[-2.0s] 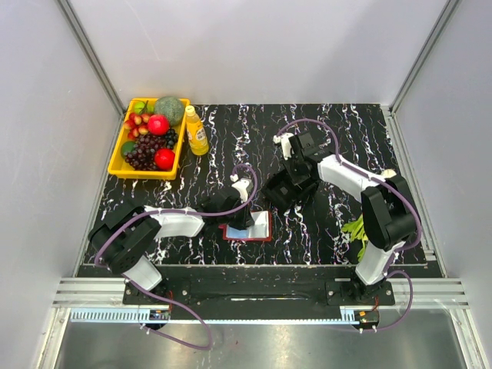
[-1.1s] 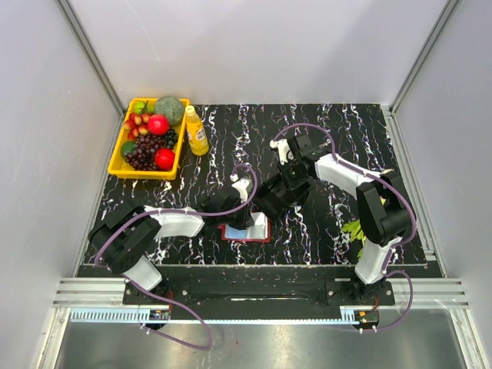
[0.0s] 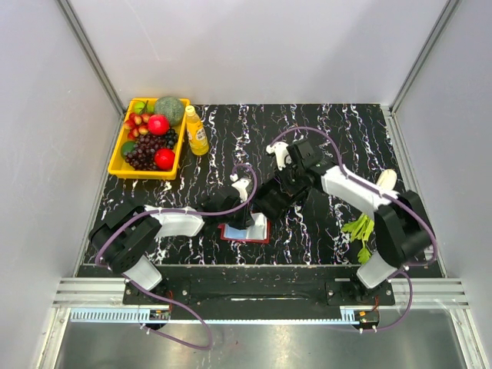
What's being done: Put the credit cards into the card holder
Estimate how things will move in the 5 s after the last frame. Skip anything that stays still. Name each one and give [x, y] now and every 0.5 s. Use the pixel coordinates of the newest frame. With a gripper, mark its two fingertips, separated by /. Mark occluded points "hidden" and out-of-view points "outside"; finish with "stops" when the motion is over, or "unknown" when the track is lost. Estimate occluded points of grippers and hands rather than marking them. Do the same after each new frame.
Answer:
black credit card: [288, 191] [283, 193] [276, 197] [270, 201] [256, 218] [261, 214] [263, 199] [256, 216] [254, 223] [255, 223] [259, 221]
left gripper: [253, 224]/[247, 228] [253, 224]/[246, 228] [252, 223]/[246, 227] [251, 222]/[245, 226] [243, 221]/[237, 224] [241, 220]/[234, 225] [240, 220]/[232, 226] [238, 222]/[231, 228] [236, 224]/[230, 229] [234, 225]/[228, 231] [233, 226]/[228, 231]
right gripper: [287, 191]/[291, 189] [284, 194]/[287, 192] [281, 199]/[283, 196] [278, 203]/[279, 200] [263, 221]/[265, 218] [266, 217]/[267, 214] [265, 202]/[265, 198] [256, 217]/[257, 214] [252, 224]/[254, 221] [253, 224]/[255, 221] [257, 224]/[259, 221]

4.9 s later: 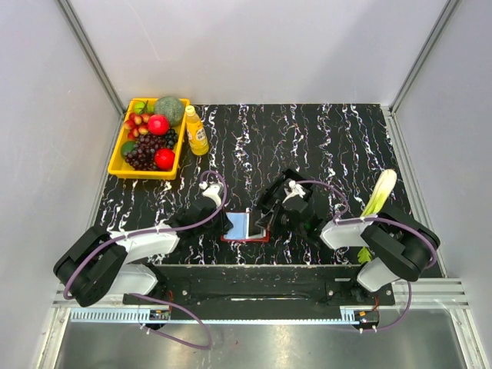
black credit card: [258, 222] [261, 217] [259, 220] [254, 223] [249, 225] [251, 221] [245, 224] [244, 227] [243, 229] [241, 229] [239, 228]
right gripper: [257, 224]/[258, 221] [260, 219]/[261, 216] [258, 221]/[259, 218] [253, 225]/[254, 222] [248, 227]/[249, 224] [250, 222]/[251, 220] [244, 226]/[245, 224] [243, 229]/[244, 226] [241, 230]/[242, 228] stops

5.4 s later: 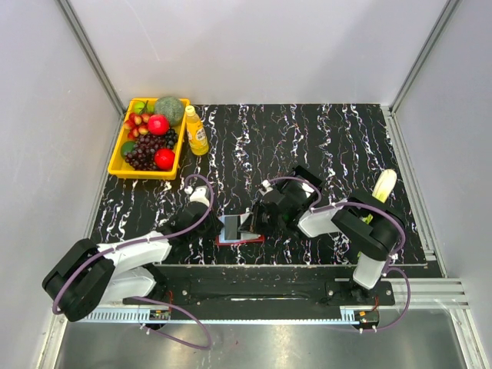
left gripper: [224, 225]/[218, 231] [221, 226]/[216, 232] [219, 226]/[214, 232] [217, 227]/[213, 233] [216, 226]/[212, 232] [214, 228]/[209, 234] [214, 228]/[209, 234] stops
right gripper: [239, 231]/[241, 227] [238, 231]/[240, 225] [237, 232]/[240, 224] [237, 232]/[241, 222] [241, 230]/[244, 220] [279, 195]/[281, 180] [290, 202]/[297, 195] [292, 201]/[301, 197] [295, 198]/[304, 194] stops

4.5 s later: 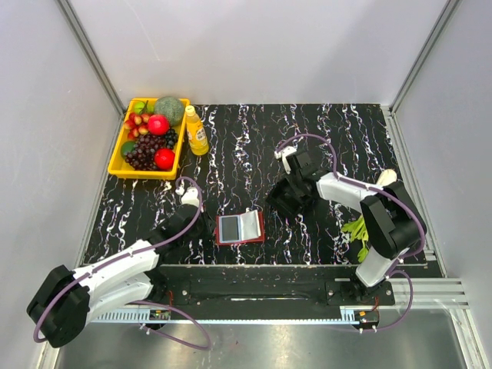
left gripper: [215, 225]/[211, 232] [216, 225]/[211, 232] [217, 224]/[213, 231] [240, 221]/[233, 227] [259, 218]/[250, 224] [268, 218]/[258, 224] [273, 218]/[263, 224] [273, 218]/[263, 224] [274, 217]/[264, 223] [276, 216]/[266, 222] [278, 215]/[268, 221]

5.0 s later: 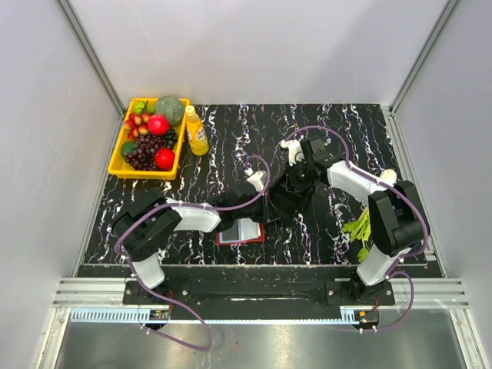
right gripper: [294, 192]/[303, 188] [292, 195]/[301, 192] [289, 198]/[298, 196] [285, 202]/[296, 199] [282, 202]/[294, 199] [281, 203]/[294, 199] [281, 203]/[294, 199] [282, 202]/[293, 198] stops

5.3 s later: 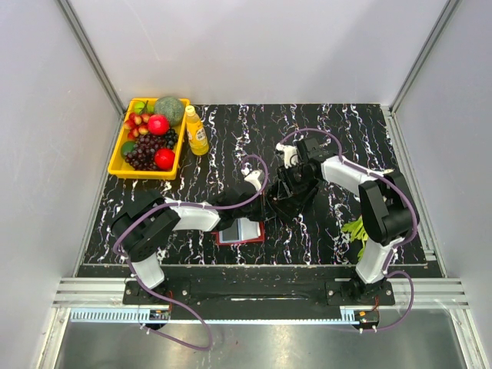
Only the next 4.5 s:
black plastic tray: [291, 197] [291, 197] [290, 197] [290, 197] [290, 197] [290, 196] [289, 193] [287, 191] [284, 189] [282, 188]
black credit card: [285, 202] [285, 202] [284, 203] [284, 202] [284, 202] [283, 200] [280, 196] [277, 193] [274, 192] [273, 191]
right gripper: [280, 198]/[291, 194] [282, 198]/[293, 194] [283, 198]/[295, 194] [282, 201]/[295, 197] [283, 202]/[293, 198] [282, 200]/[291, 199] [280, 197]/[288, 197] [278, 194]/[285, 195] [275, 193]/[281, 195] [273, 193]/[279, 195]

